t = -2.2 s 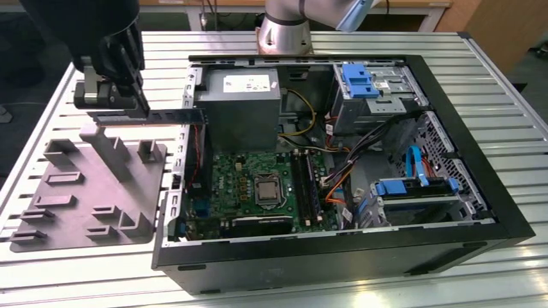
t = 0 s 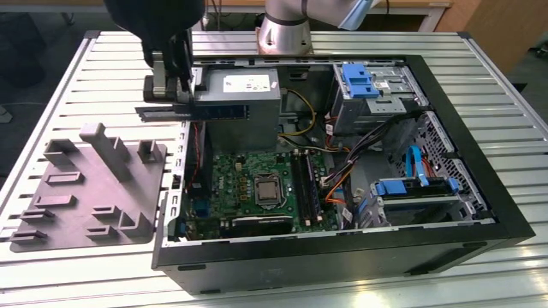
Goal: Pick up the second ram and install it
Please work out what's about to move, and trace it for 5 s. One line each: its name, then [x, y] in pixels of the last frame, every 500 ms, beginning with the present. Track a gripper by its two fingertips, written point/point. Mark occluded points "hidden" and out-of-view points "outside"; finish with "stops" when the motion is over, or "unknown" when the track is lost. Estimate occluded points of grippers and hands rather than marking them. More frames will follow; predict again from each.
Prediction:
blue RAM stick: [193, 113] [205, 113] [218, 112] [234, 111] [247, 110] [260, 110] [269, 110] [274, 110] stops
gripper: [185, 114]/[185, 115] [196, 113]/[196, 114] [210, 112]/[210, 113] [224, 111]/[224, 113] [238, 111]/[238, 112] [251, 110]/[251, 112] [267, 110]/[267, 111] [272, 109]/[272, 111] stops

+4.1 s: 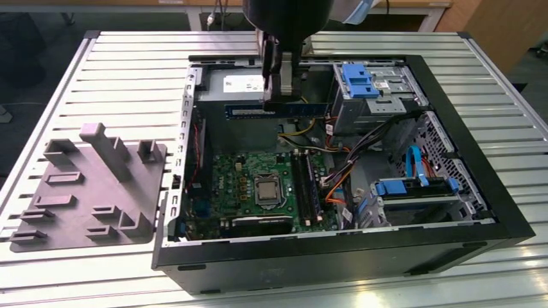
blue RAM stick: [277, 110] [277, 111] [276, 113] [276, 116] [277, 117] [279, 118] [280, 120] [281, 122] stops
gripper: [272, 110]/[272, 112] [271, 111]/[271, 112] [271, 112]/[271, 114] [271, 116]/[271, 117] [272, 117]/[272, 119] [274, 119]/[274, 120] [275, 120]/[275, 121] [275, 122]/[275, 123] stops

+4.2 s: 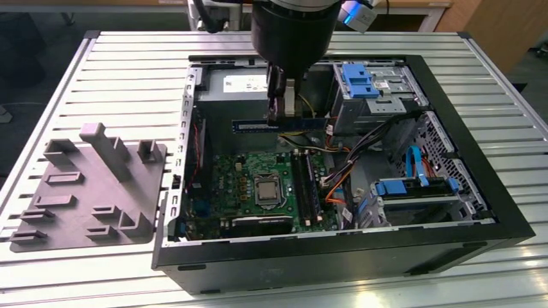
blue RAM stick: [280, 125] [280, 126] [280, 127] [280, 127] [280, 128] [280, 129] [280, 129] [280, 130] [280, 134] [279, 138] [279, 139]
gripper: [275, 125]/[275, 126] [275, 126]/[275, 127] [275, 127]/[275, 128] [275, 127]/[275, 128] [275, 128]/[275, 129] [275, 129]/[275, 130] [275, 129]/[275, 130] [275, 130]/[275, 131] [275, 131]/[275, 132] [275, 138]/[275, 140] [274, 139]/[275, 141]

